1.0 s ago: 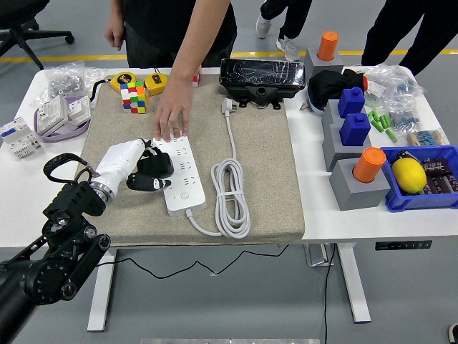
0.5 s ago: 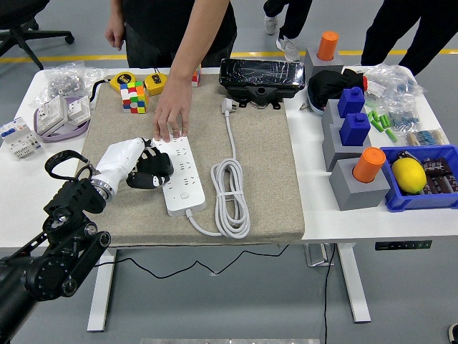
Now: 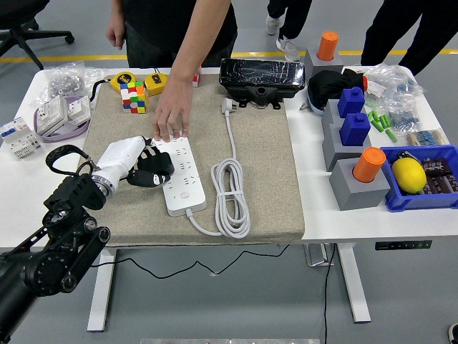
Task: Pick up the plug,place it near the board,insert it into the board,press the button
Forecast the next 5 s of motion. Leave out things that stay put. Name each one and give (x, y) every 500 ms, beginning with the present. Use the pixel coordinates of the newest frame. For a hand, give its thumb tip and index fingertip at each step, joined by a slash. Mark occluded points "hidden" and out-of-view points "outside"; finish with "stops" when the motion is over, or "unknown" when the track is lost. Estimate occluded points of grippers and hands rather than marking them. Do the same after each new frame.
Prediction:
black power adapter plug: (156, 165) (158, 156) (155, 147) (130, 142) (115, 161) (115, 170) (118, 175) stops
white and black robot hand: (169, 178)/(159, 152) (172, 166)/(160, 142) (171, 155)/(156, 133) (145, 149)/(128, 128) (131, 166)/(114, 148) (132, 175)/(116, 157) (134, 180)/(119, 161) (135, 179)/(120, 161) (135, 172)/(120, 155) (137, 159)/(119, 139) (139, 116)/(116, 90)
human hand on the left: (120, 49)/(114, 45) (120, 50)/(114, 46) (114, 46)/(110, 42) (83, 21)/(86, 18) outside outside outside outside outside outside outside
human hand on the right: (158, 123)/(157, 139) (157, 124)/(160, 138) (156, 124)/(162, 137) (156, 109)/(157, 124) outside outside outside outside outside outside outside

